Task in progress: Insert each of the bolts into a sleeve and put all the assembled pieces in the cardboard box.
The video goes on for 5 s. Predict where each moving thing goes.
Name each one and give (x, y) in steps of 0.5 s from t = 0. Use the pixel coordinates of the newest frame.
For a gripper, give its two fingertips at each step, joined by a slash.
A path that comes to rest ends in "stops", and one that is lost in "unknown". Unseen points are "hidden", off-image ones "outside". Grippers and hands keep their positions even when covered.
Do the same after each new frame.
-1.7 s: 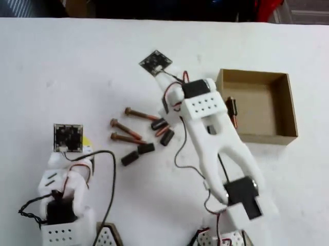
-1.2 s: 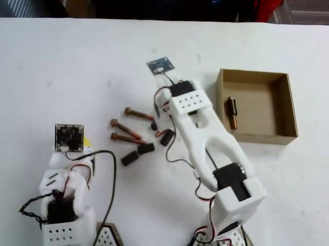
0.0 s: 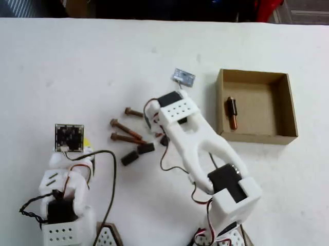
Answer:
black sleeve: (167, 137) (167, 137) (168, 139) (179, 145) (185, 144) (187, 142) (187, 142) hidden hidden hidden (195, 127)
right gripper: (160, 135)/(177, 139) (161, 134)/(177, 143) (164, 135)/(179, 145) (173, 141)/(190, 145) (178, 140)/(194, 139) (179, 145)/(194, 136) (181, 145)/(191, 138) (184, 139)/(194, 133) (187, 134)/(196, 128) (193, 130)/(203, 125) (191, 124)/(200, 120)

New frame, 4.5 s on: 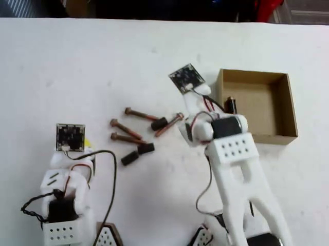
black sleeve: hidden (195, 127) (194, 133) (194, 137) (194, 140) stops
left gripper: (80, 137)/(84, 137) (80, 137)/(84, 137) (78, 140)/(82, 141) (72, 133)/(77, 134) (66, 126)/(71, 127) (92, 124)/(98, 125) (105, 119)/(119, 117) (107, 121)/(123, 114) (110, 125)/(124, 115) (113, 128)/(126, 117) (115, 130)/(128, 119)
right gripper: (193, 130)/(203, 125) (191, 124)/(200, 120) (189, 131)/(197, 125) (189, 134)/(197, 129) (189, 137)/(197, 132) stops

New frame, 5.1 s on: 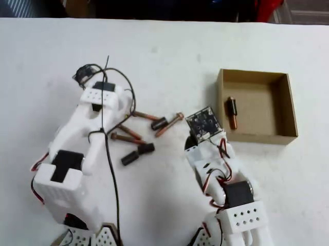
copper bolt: (126, 130) (126, 130) (126, 130) (126, 130) (126, 130) (126, 129) (127, 129) (127, 129) (126, 128) (124, 124) (116, 118)
left gripper: (115, 130)/(128, 119) (115, 130)/(128, 119) (115, 130)/(128, 119) (115, 131)/(128, 120) (115, 134)/(127, 122) (116, 133)/(127, 123) (117, 132)/(126, 123) (118, 130)/(126, 123) (120, 127)/(126, 122) (117, 122)/(124, 118) (110, 116)/(116, 112)

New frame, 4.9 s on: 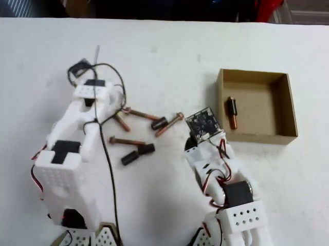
black sleeve: (194, 142) (194, 142) (194, 142) (194, 142) (194, 142) (194, 143) (180, 141) (164, 139) (147, 136) (140, 131) (139, 130)
copper bolt: (118, 118) (105, 116) (94, 115) (92, 121) (92, 124) (87, 117) hidden hidden hidden (81, 115) (108, 101)
left gripper: (112, 116)/(118, 112) (101, 113)/(107, 111) (92, 110)/(99, 111) (91, 113)/(99, 116) (91, 115)/(99, 117) (85, 109)/(93, 112) (80, 110)/(89, 113) (76, 114)/(84, 115) (72, 117)/(80, 118) (76, 113)/(85, 114) (101, 99)/(114, 100)
right gripper: (189, 140)/(197, 135) (189, 140)/(197, 135) (189, 140)/(197, 135) (189, 140)/(197, 135) (189, 140)/(197, 135) (188, 141)/(197, 135) (174, 140)/(183, 134) (157, 138)/(166, 131) (140, 137)/(149, 129) (132, 133)/(142, 125) (132, 132)/(142, 124)

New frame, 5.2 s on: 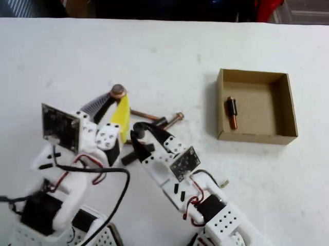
copper bolt: (119, 95) (132, 95) (141, 98) (143, 101) (143, 101) (142, 99) (142, 101) (142, 109) (142, 115) (143, 120) (143, 126)
left gripper: (112, 93)/(125, 95) (125, 92)/(139, 94) (135, 96)/(148, 98) (136, 98)/(150, 100) (137, 99)/(150, 100) (136, 97)/(149, 99) (135, 99)/(149, 101) (135, 106)/(148, 108) (134, 109)/(150, 112) (132, 108)/(152, 114) (130, 107)/(155, 115)

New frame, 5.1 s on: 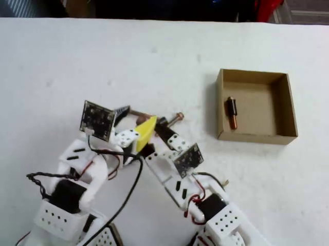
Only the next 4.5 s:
black sleeve: hidden hidden (144, 131) (169, 125) (197, 110) (226, 97) (238, 85) (245, 78) hidden hidden
copper bolt: (143, 127) (144, 127) (144, 128) (169, 121) (197, 107) (226, 94) (238, 85) (244, 86) (243, 98) (242, 109)
left gripper: (130, 107)/(156, 116) (105, 98)/(120, 103) (81, 89)/(84, 91) (80, 118)/(84, 118) (77, 132)/(83, 132) (79, 135)/(84, 135) stops
right gripper: (137, 129)/(147, 121) (137, 129)/(147, 121) (137, 129)/(148, 121) (163, 122)/(175, 118) (191, 107)/(203, 104) (219, 93)/(232, 92) (231, 84)/(244, 84) (239, 85)/(251, 86) (237, 96)/(249, 97) (236, 105)/(248, 105)

